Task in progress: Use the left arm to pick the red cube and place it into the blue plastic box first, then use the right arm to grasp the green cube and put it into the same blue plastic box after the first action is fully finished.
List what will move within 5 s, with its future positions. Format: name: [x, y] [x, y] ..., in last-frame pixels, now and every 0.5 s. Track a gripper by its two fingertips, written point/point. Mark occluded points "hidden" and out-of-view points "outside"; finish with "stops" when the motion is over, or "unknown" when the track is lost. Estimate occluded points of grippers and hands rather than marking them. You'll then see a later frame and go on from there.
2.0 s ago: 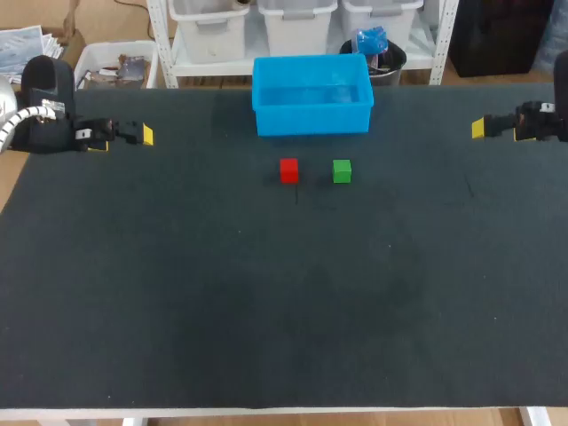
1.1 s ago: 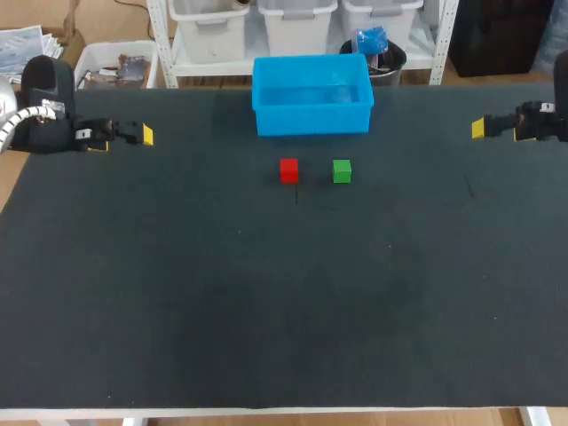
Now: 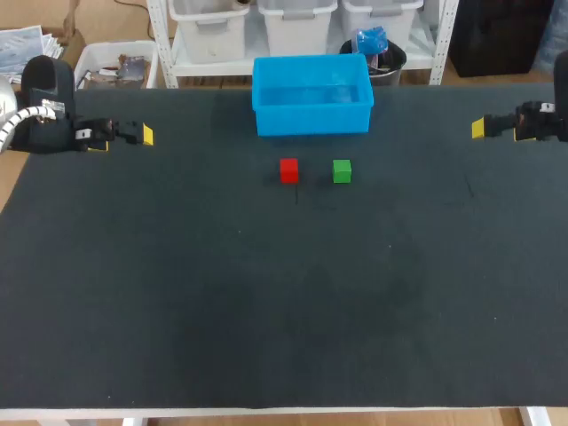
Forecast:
robot's left gripper: [105, 145]/[148, 140] [105, 145]/[147, 141] [129, 128]/[174, 123] [157, 123]/[205, 118] [157, 122]/[207, 118] [210, 111]/[260, 109] [233, 113]/[285, 111] [235, 110]/[286, 108] [253, 123]/[304, 122] [267, 132]/[317, 132] [266, 142]/[315, 140]

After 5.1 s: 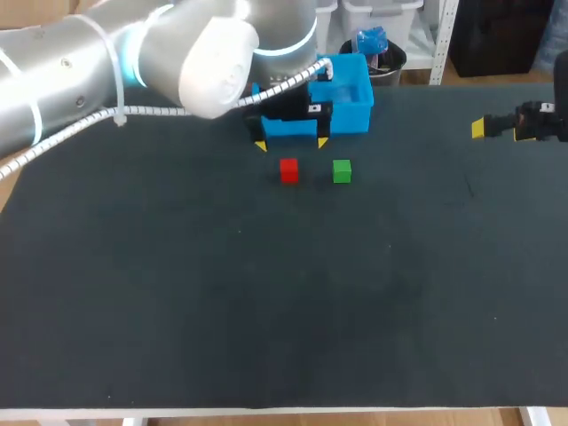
red cube: [289, 171] [289, 171] [289, 171] [289, 171] [290, 171] [292, 167] [292, 147] [288, 110] [280, 105] [264, 109] [267, 103]
robot's left gripper: [265, 146]/[314, 144] [258, 166]/[306, 160] [261, 174]/[308, 169] [262, 175]/[309, 172] [268, 175]/[307, 173] [282, 175]/[297, 175] [282, 146]/[298, 146] [278, 113]/[295, 114] [273, 105]/[289, 109] [257, 108]/[273, 112] [259, 106]/[274, 109]

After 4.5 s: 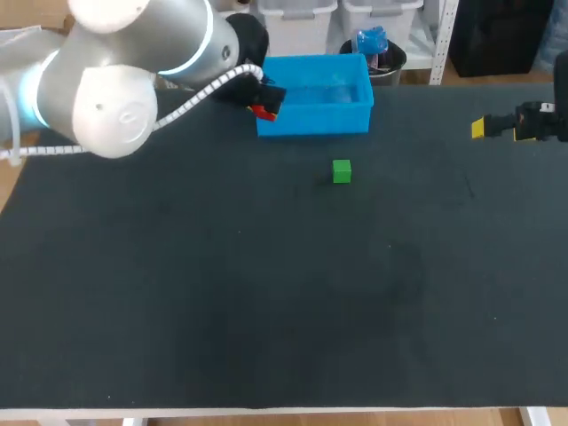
red cube: [264, 109] [267, 103] [271, 95] [277, 80] [284, 75] [289, 82] [295, 90] [297, 96] [299, 101] [302, 107] [302, 107]
robot's left gripper: [257, 108]/[273, 112] [259, 106]/[274, 109] [265, 95]/[279, 98] [270, 80]/[284, 82] [280, 72]/[293, 74] [283, 84]/[296, 86] [289, 91]/[302, 93] [281, 87]/[312, 91] [282, 64]/[321, 71] [273, 67]/[313, 75] [249, 94]/[293, 105]

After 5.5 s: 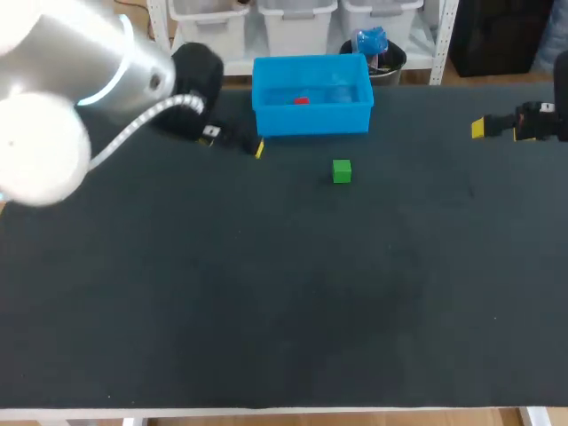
robot's left gripper: [212, 139]/[256, 152] [193, 150]/[234, 162] [190, 147]/[228, 158] stops
robot's right gripper: [477, 133]/[518, 136] [477, 133]/[518, 136] [477, 133]/[517, 133] [424, 120]/[469, 113] [409, 116]/[458, 106] [402, 124]/[454, 113] [353, 142]/[409, 139] [347, 139]/[403, 136] [338, 151]/[392, 152] [331, 164]/[382, 162] [324, 163]/[373, 159]

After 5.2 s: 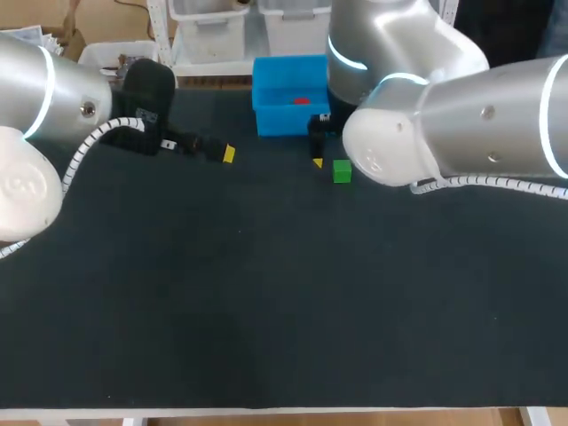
green cube: [342, 171] [342, 171] [342, 171] [344, 171] [345, 168] [343, 144] [345, 111] [347, 105] [350, 107] [346, 101] [337, 90]
robot's right gripper: [324, 165]/[373, 160] [323, 173]/[370, 167] [323, 171]/[369, 166] [324, 173]/[367, 169] [338, 172]/[354, 171] [335, 143]/[351, 143] [337, 105]/[354, 106] [332, 101]/[349, 104] [341, 104]/[356, 107] [340, 98]/[356, 101] [325, 84]/[340, 87]

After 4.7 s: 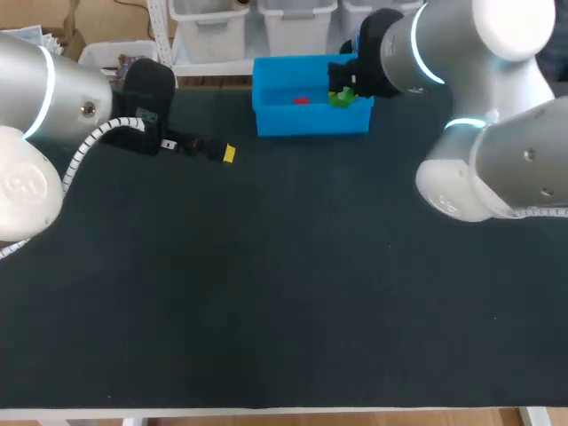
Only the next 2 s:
green cube: [343, 97] [334, 85] stops
robot's right gripper: [334, 92]/[349, 94] [325, 82]/[340, 84] [327, 77]/[341, 80] [327, 81]/[341, 84] [327, 87]/[342, 89]

